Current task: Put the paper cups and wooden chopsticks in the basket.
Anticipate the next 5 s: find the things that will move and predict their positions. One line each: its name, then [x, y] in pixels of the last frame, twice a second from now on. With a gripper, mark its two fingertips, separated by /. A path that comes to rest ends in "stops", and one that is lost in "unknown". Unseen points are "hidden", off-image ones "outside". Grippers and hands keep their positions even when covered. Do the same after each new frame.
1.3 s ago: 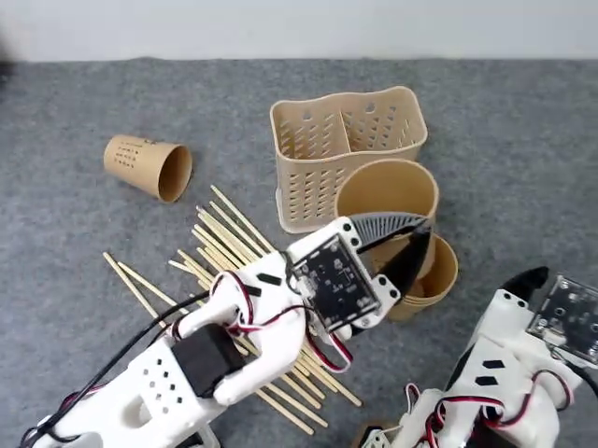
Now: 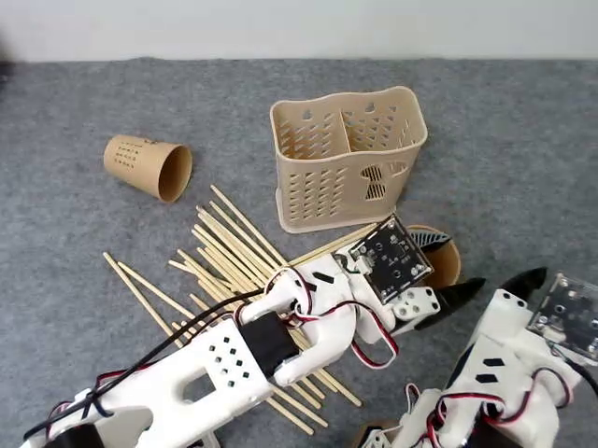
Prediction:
printed brown paper cup: [149, 167] [149, 167] [149, 167] [149, 166] [148, 160] [147, 154] [148, 147] [212, 146] [331, 192] [416, 234] [430, 247]
left gripper: [451, 238]/[485, 280] [345, 210]/[380, 240] [239, 183]/[275, 200] [152, 160]/[189, 167] [142, 156]/[174, 164] [132, 152]/[159, 160] [125, 144]/[149, 151] [178, 127]/[193, 128] [292, 153]/[302, 155] [387, 195]/[397, 201] [365, 197]/[378, 203]
right gripper: [546, 269]/[553, 274] [537, 266]/[545, 272] [529, 263]/[537, 269] [522, 261]/[531, 267] [521, 262]/[530, 267] [520, 263]/[529, 268] [520, 263]/[528, 268] [520, 263]/[529, 268] [551, 277]/[557, 284] [573, 288]/[578, 296] [560, 283]/[566, 289]

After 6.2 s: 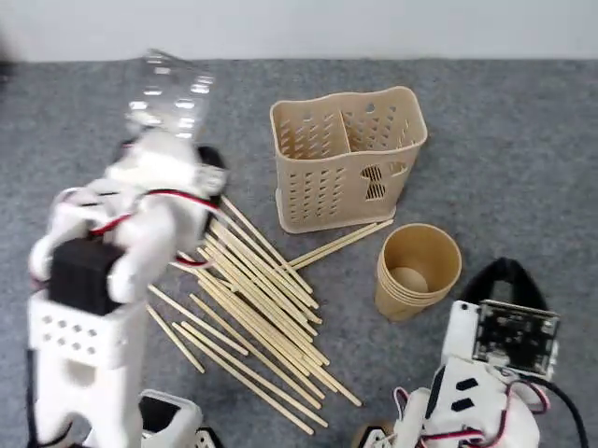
brown paper cup: [418, 269] [418, 269] [418, 269] [416, 268] [408, 265] hidden [488, 133] [436, 94] [401, 101] [383, 119] [383, 119]
printed brown paper cup: [419, 266] [419, 266] [419, 266] [417, 265] [409, 261] hidden [490, 128] [438, 89] [403, 96] [384, 114] [384, 114]
stack of brown paper cups: [415, 276] [415, 276] [415, 276] [413, 276] [405, 274] hidden [479, 147] hidden [395, 115] [381, 135] [381, 135]
left gripper: [182, 145]/[207, 148] [119, 196]/[135, 197] [105, 234]/[117, 234] [116, 253]/[127, 253] [121, 258]/[133, 258] [134, 265]/[144, 266] [135, 266]/[145, 266] [135, 266]/[145, 266] [135, 266]/[145, 266] [129, 267]/[139, 267] [84, 271]/[94, 268]
right gripper: [502, 259]/[511, 259] [445, 257]/[469, 253] [407, 256]/[442, 245] [387, 257]/[423, 240] [376, 259]/[397, 248] [395, 213]/[411, 203] [429, 147]/[443, 138] [384, 111]/[398, 103] [364, 114]/[378, 105] [363, 123]/[397, 101] [315, 187]/[344, 169]

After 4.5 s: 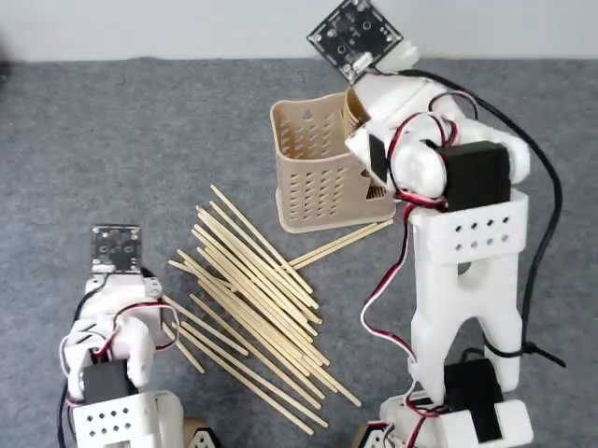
small bundle of wooden chopsticks: [260, 249] [260, 249] [260, 249] [259, 249] [257, 247] [249, 232] [216, 185] [213, 139] [240, 105] [267, 71] [287, 120]
left gripper: [129, 267]/[139, 267] [84, 271]/[94, 268] stops
right gripper: [363, 123]/[397, 101] [315, 187]/[344, 169] [255, 239]/[280, 221] [246, 253]/[268, 236] [250, 250]/[261, 240] [246, 236]/[253, 228] [228, 200]/[235, 192] [230, 159]/[238, 151] [249, 120]/[257, 113] [267, 80]/[277, 75] [282, 103]/[312, 92]

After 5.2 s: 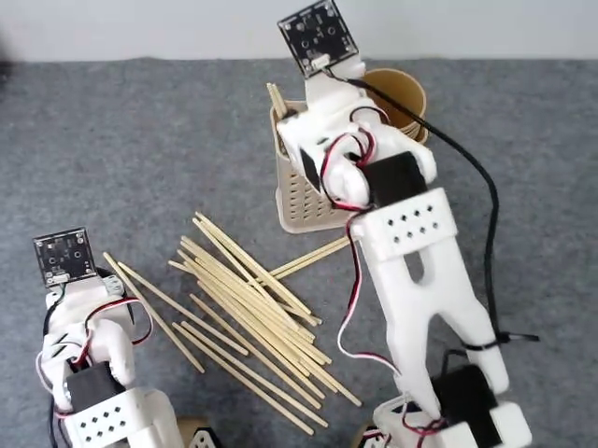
wooden chopstick: [253, 263] [253, 263] [253, 263] [257, 259] [261, 254] [262, 235] [261, 214] [264, 263] stops
wooden chopstick: [253, 268] [253, 268] [253, 268] [259, 266] [260, 263] [263, 259] [275, 254] [270, 252] [236, 255] stops
right gripper: [288, 112]/[326, 99] [278, 194]/[306, 177] [245, 255]/[267, 237] [243, 262]/[256, 251] [244, 254]/[251, 247] [245, 235]/[253, 228] [254, 204]/[262, 198] [260, 197]/[272, 188] [251, 220]/[276, 202] [247, 239]/[266, 224] [242, 258]/[256, 246]

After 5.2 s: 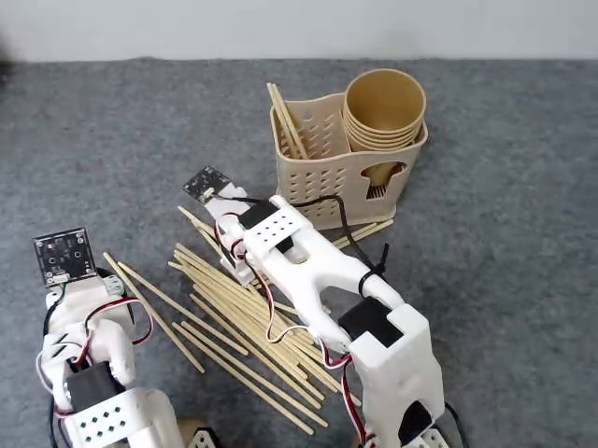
wooden chopstick: [259, 264] [255, 259] [250, 194] [245, 114] [269, 101] [293, 87] [308, 89] [297, 140] stops
wooden chopstick: [236, 255] [237, 247] [232, 174] [226, 84] [256, 75] [286, 66] [303, 69] [320, 133] stops
left gripper: [82, 271]/[93, 268] [82, 271]/[93, 268] [82, 271]/[93, 268] [82, 271]/[93, 268] [82, 271]/[93, 268] [82, 271]/[93, 268] [82, 271]/[93, 268] [82, 271]/[93, 268] [82, 271]/[93, 268] [82, 271]/[93, 268] [66, 277]/[76, 273]
right gripper: [240, 265]/[252, 255] [241, 259]/[249, 252] [245, 204]/[254, 198] [249, 138]/[261, 132] [266, 108]/[279, 101] [282, 78]/[297, 71] [292, 69]/[307, 63] [306, 81]/[335, 67] [288, 174]/[320, 161] [253, 266]/[278, 246] [231, 277]/[255, 258]

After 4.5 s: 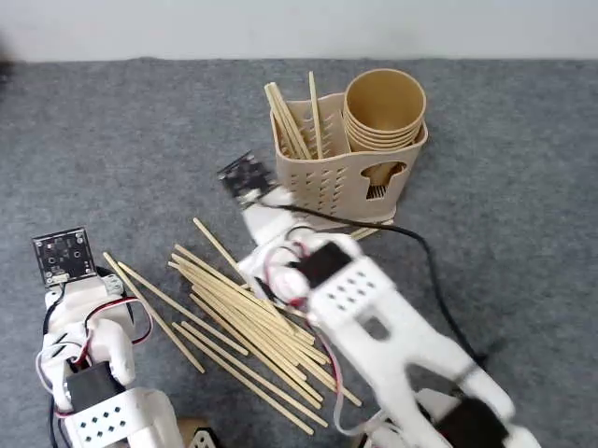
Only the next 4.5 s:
wooden chopstick: [245, 274] [245, 274] [241, 278] [238, 280] [238, 280] [245, 282] [244, 284] [243, 285] [239, 279] [233, 255]
left gripper: [82, 271]/[93, 268] [66, 277]/[76, 273] [60, 280]/[70, 275] [60, 280]/[70, 275] [60, 280]/[70, 275] [60, 280]/[70, 275] [62, 278]/[73, 274] stops
right gripper: [253, 266]/[278, 246] [231, 277]/[255, 258] [218, 282]/[236, 267] [206, 288]/[225, 271] [202, 298]/[223, 279] [221, 277]/[231, 268] [222, 276]/[230, 268] [223, 275]/[230, 267] [223, 268]/[230, 261] [221, 248]/[228, 241]

